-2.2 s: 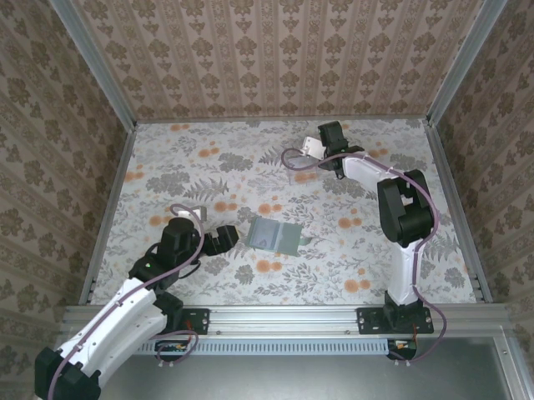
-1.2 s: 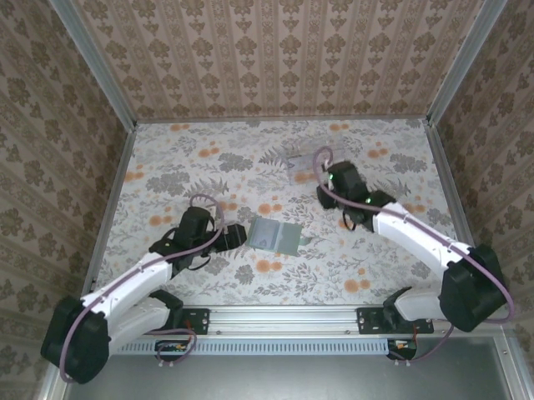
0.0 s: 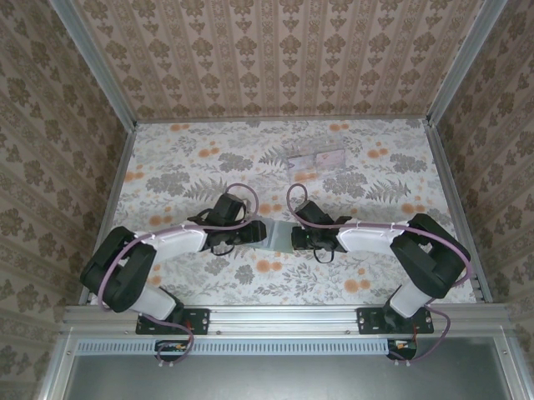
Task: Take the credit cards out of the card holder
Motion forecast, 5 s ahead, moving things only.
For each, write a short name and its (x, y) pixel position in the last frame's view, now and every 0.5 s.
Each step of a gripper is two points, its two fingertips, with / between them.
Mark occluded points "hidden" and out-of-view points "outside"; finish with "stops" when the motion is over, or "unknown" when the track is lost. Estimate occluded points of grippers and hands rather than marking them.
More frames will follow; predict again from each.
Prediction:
robot's left gripper: (249, 236)/(263, 233) (251, 236)/(267, 234) (254, 233)/(269, 232) (251, 231)/(268, 230) (253, 232)/(269, 232) (252, 232)/(268, 232) (251, 232)/(266, 231) (254, 232)/(268, 231) (271, 236)/(284, 236) (274, 237)/(288, 237) (256, 222)/(261, 222)
robot's right gripper: (295, 240)/(298, 240) (295, 240)/(298, 240) (295, 240)/(298, 240) (295, 240)/(298, 240) (295, 240)/(297, 240) (295, 240)/(297, 240) (295, 240)/(297, 240) (295, 240)/(297, 240) (294, 240)/(297, 240) (297, 239)/(300, 239) (277, 237)/(281, 237)

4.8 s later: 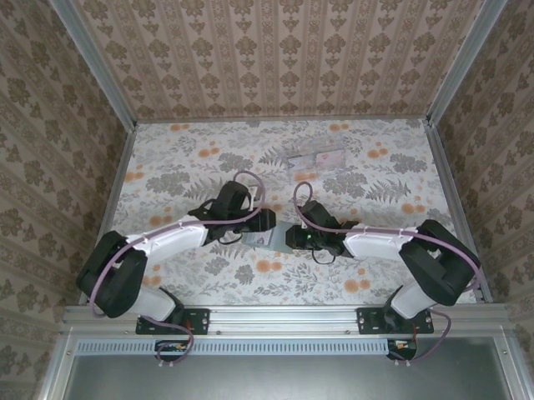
white patterned credit card: (261, 234) (264, 233) (265, 232) (273, 232) (280, 233) (301, 226) (313, 179) hidden hidden hidden hidden
robot's left gripper: (264, 221)/(275, 221) (254, 231)/(259, 230) (257, 230)/(262, 230) (257, 230)/(257, 230) (256, 230)/(256, 230) (254, 231)/(255, 231) (232, 213)/(256, 211) (218, 230)/(241, 227) (213, 234)/(236, 231) stops
robot's right gripper: (287, 239)/(291, 239) (272, 236)/(276, 237) (269, 236)/(272, 237) (272, 236)/(272, 236) (286, 238)/(286, 238) (304, 230)/(305, 230) (315, 188)/(315, 187) (301, 177)/(302, 176) (303, 161)/(303, 161) (311, 162)/(311, 161) (306, 165)/(306, 165)

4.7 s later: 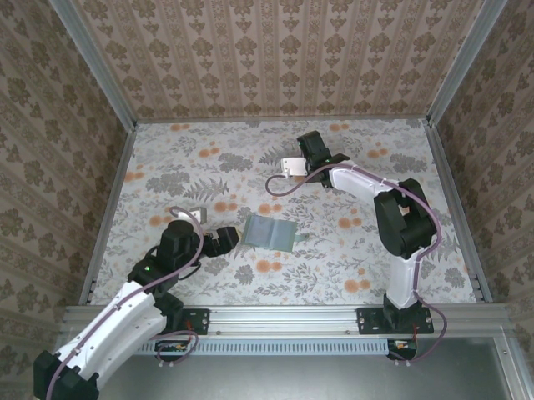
robot's left gripper: (212, 235)/(235, 231) (212, 235)/(235, 231) (212, 235)/(235, 231) (212, 236)/(235, 231) (213, 237)/(237, 232) (213, 237)/(236, 232) (212, 237)/(235, 232) (212, 237)/(235, 232) (225, 239)/(243, 234) (245, 233)/(261, 231) (249, 236)/(264, 234)
robot's right gripper: (309, 162)/(309, 162) (303, 164)/(303, 163) (301, 165)/(301, 158) (302, 155)/(303, 148) (299, 161)/(303, 148) (300, 165)/(304, 152) (299, 151)/(304, 140) (302, 150)/(308, 140) (297, 178)/(307, 173) (296, 239)/(301, 238) (294, 244)/(296, 244)

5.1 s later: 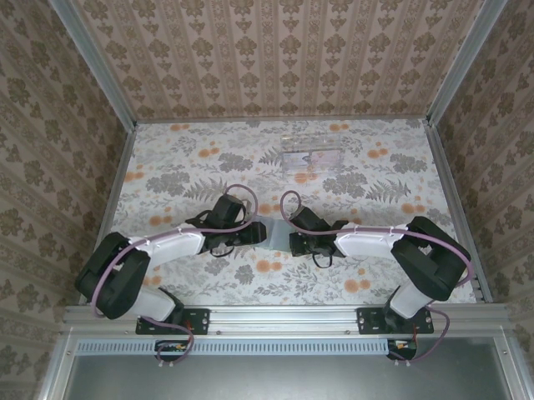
robot's left gripper: (249, 236)/(264, 234) (254, 235)/(267, 233) (267, 236)/(278, 236) (253, 228)/(265, 227) (251, 231)/(264, 230) (250, 230)/(262, 229) (258, 231)/(271, 230) (263, 232)/(278, 231) (266, 230)/(283, 229) (267, 228)/(283, 226) (264, 226)/(280, 224)

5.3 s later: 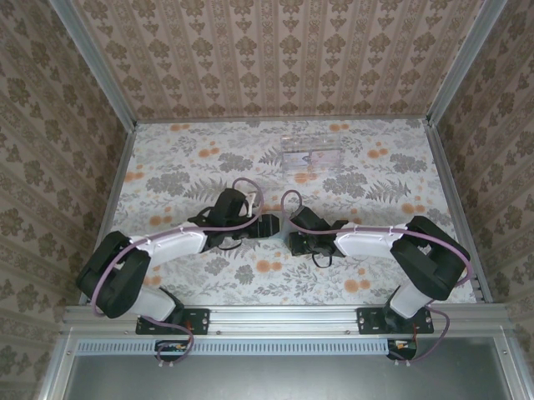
robot's left gripper: (263, 227)/(279, 226) (261, 224)/(276, 223) (264, 226)/(278, 224) (253, 229)/(268, 226) (253, 228)/(268, 225) (252, 229)/(267, 226) (249, 227)/(264, 224) (251, 230)/(267, 228) (260, 229)/(275, 228) (274, 230)/(288, 231) (265, 223)/(278, 222)

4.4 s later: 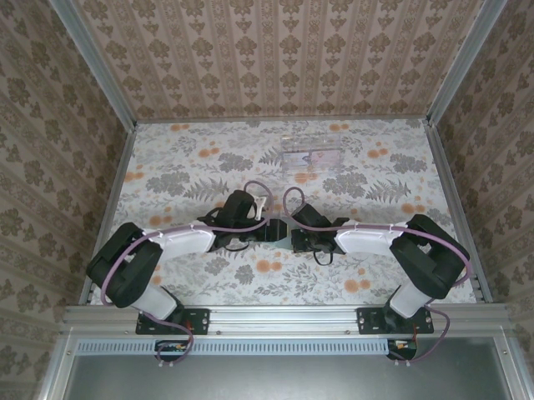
credit card with black stripe: hidden hidden (282, 231) (281, 230) (280, 229) (278, 229) (275, 228) (271, 228) (265, 227) (258, 226) (257, 226)
robot's left gripper: (273, 232)/(287, 232) (265, 224)/(279, 223) (251, 227)/(258, 225) (251, 229)/(257, 228) (253, 230)/(258, 229) (253, 230)/(258, 229) (253, 230)/(258, 229) (240, 223)/(245, 221) (239, 227)/(244, 226) (241, 227)/(247, 226) (248, 226)/(252, 225)
robot's right gripper: (296, 242)/(299, 241) (301, 240)/(304, 239) (293, 235)/(295, 235) (290, 234)/(292, 234) (281, 233)/(289, 232) (276, 233)/(283, 233) (270, 230)/(277, 231) (260, 224)/(266, 225) (255, 224)/(263, 225) (261, 225)/(267, 226) (273, 230)/(277, 230)

